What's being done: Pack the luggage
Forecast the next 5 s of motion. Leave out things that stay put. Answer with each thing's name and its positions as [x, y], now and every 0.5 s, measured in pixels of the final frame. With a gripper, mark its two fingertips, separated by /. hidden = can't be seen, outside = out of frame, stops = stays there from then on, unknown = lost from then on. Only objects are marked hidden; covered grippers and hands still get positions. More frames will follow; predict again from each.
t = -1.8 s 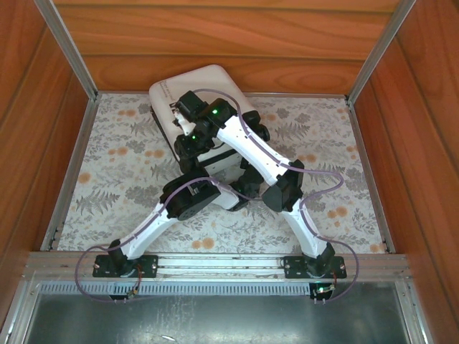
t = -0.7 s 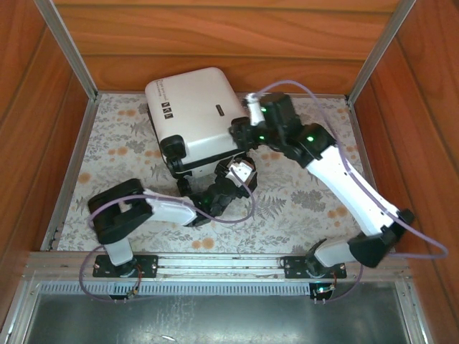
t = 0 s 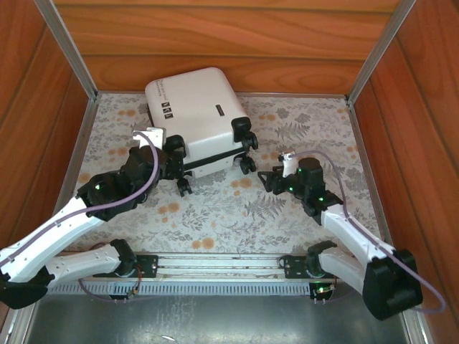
white wheeled suitcase: [198, 123] [198, 123] [198, 123] [197, 120] [197, 120] [197, 120] [197, 120] [197, 120] [198, 118] [201, 123] [206, 136]
robot's left gripper: [153, 146]/[182, 149] [148, 163]/[175, 163] [149, 163]/[176, 162] [151, 164]/[177, 164] [154, 164]/[180, 164] [155, 161]/[180, 158] [162, 164]/[186, 162] [165, 159]/[187, 155] [173, 155]/[184, 152] [163, 159]/[175, 159] [158, 161]/[169, 166]
robot's right gripper: [258, 174]/[272, 169] [243, 165]/[254, 159] [239, 154]/[246, 150] [241, 151]/[244, 150] [244, 148]/[244, 148] [244, 149]/[244, 149] [245, 150]/[245, 150] [248, 150]/[248, 150] [248, 151]/[248, 151] [251, 157]/[251, 157] [259, 160]/[259, 160]

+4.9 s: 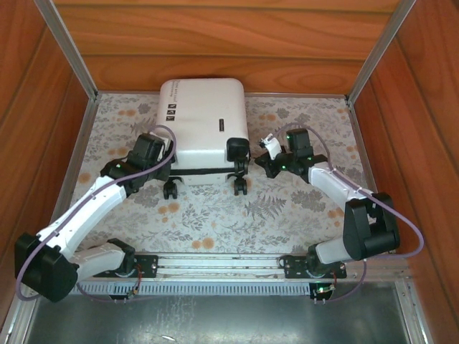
white wheeled suitcase: [203, 133] [217, 148] [222, 154] [222, 154] [222, 153] [222, 152] [224, 148] [202, 135] [186, 135] stops
robot's left gripper: [157, 161]/[169, 164] [157, 165]/[167, 173] [134, 143]/[162, 156] [166, 141]/[194, 156] [215, 182]/[238, 199] [222, 198]/[245, 212] [235, 192]/[245, 196] [206, 175]/[217, 179] [191, 174]/[201, 178] stops
robot's right gripper: [257, 160]/[257, 160] [274, 126]/[274, 126] [281, 130]/[290, 130] [292, 139]/[305, 143] [291, 154]/[304, 160] [287, 158]/[300, 164] [285, 157]/[297, 163] [258, 168]/[269, 164] [224, 178]/[232, 170] [214, 175]/[218, 167] [213, 179]/[214, 176]

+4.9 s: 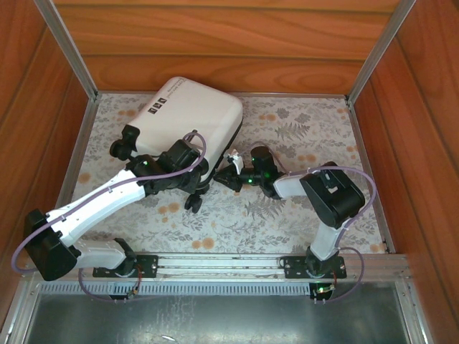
white wheeled suitcase: [184, 135] [183, 134] [183, 134] [180, 133] [179, 133] [178, 133] [185, 137] [192, 141] [199, 145] [203, 146] [199, 144]
robot's left gripper: [189, 175]/[199, 179] [188, 175]/[198, 179] [188, 174]/[198, 179] [185, 173]/[196, 178] [185, 172]/[196, 177] [186, 171]/[197, 175] [185, 171]/[195, 176] [182, 183]/[190, 191] [187, 184]/[193, 194] stops
robot's right gripper: [213, 178]/[214, 176] [209, 181]/[213, 175] [209, 182]/[215, 174] [207, 178]/[214, 172] [207, 172]/[214, 168] [209, 168]/[211, 167] [214, 164]/[214, 164] [223, 168]/[223, 168] [262, 152]/[262, 152] [269, 144]/[269, 144] [263, 135]/[263, 135]

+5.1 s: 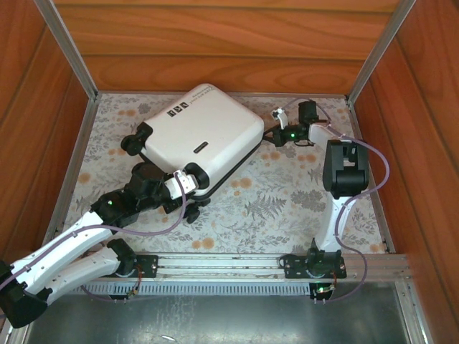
white wheeled suitcase: [199, 144] [209, 134] [211, 131] [186, 152] [184, 161] [208, 146] [211, 140] [204, 137] [204, 128] [204, 121] [204, 121]
robot's left gripper: [189, 183]/[194, 195] [149, 154]/[173, 169] [98, 123]/[125, 115] [134, 88]/[148, 82] [141, 102]/[157, 98] [127, 125]/[140, 122] [149, 155]/[155, 153] [140, 105]/[146, 102] [132, 99]/[151, 97] [147, 132]/[162, 142] [147, 128]/[157, 141]
robot's right gripper: [262, 135]/[262, 135] [271, 121]/[271, 121] [271, 118]/[271, 118] [242, 134]/[242, 134] [242, 136]/[242, 136] [277, 130]/[277, 130] [273, 142]/[273, 142] [250, 156]/[250, 156] [253, 154]/[253, 154] stops

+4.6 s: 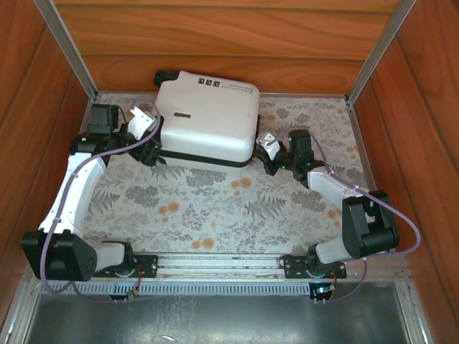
white wheeled suitcase: [204, 121] [204, 121] [204, 121] [213, 118] [219, 117] stops
robot's left gripper: [147, 134]/[160, 146] [147, 128]/[156, 142] [141, 124]/[147, 137] [158, 134]/[158, 136] [158, 125]/[160, 151] [163, 117]/[165, 142] [173, 125]/[172, 138] [174, 128]/[173, 138] [178, 127]/[176, 137] [177, 126]/[177, 137] [141, 107]/[165, 124]
robot's right gripper: [254, 154]/[254, 154] [255, 154]/[255, 154] [257, 152]/[257, 152] [267, 142]/[267, 142] [271, 140]/[271, 140] [271, 140]/[271, 140] [272, 140]/[272, 140] [274, 135]/[274, 135] [276, 117]/[276, 117] [292, 106]/[301, 111] [279, 117]/[282, 121]

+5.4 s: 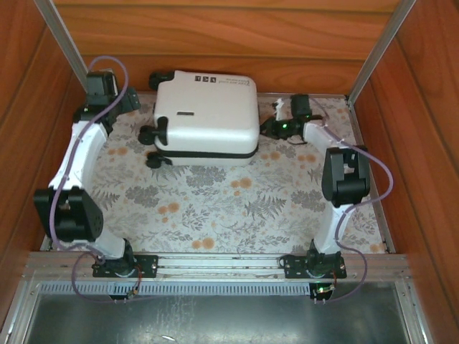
white wheeled suitcase: [204, 119] [161, 128] [160, 128] [159, 128] [163, 132] [169, 136] [175, 141] [177, 141] [179, 142] [187, 138] [198, 130]
robot's left gripper: [105, 102]/[132, 95] [104, 88]/[129, 81] [105, 90]/[129, 85] [104, 89]/[127, 85] [77, 105]/[101, 100] [100, 95]/[117, 90] [156, 81]/[173, 80] [81, 62]/[115, 55] [87, 183]/[98, 169] [125, 142]/[136, 133] [137, 119]/[150, 109]
robot's right gripper: [255, 131]/[257, 132] [235, 150]/[242, 153] [217, 138]/[222, 143] [212, 146]/[216, 150] [208, 144]/[212, 148] [211, 149]/[212, 151] [223, 175]/[231, 177] [257, 143]/[264, 144] [247, 114]/[248, 114] [236, 133]/[237, 133] [248, 127]/[252, 127]

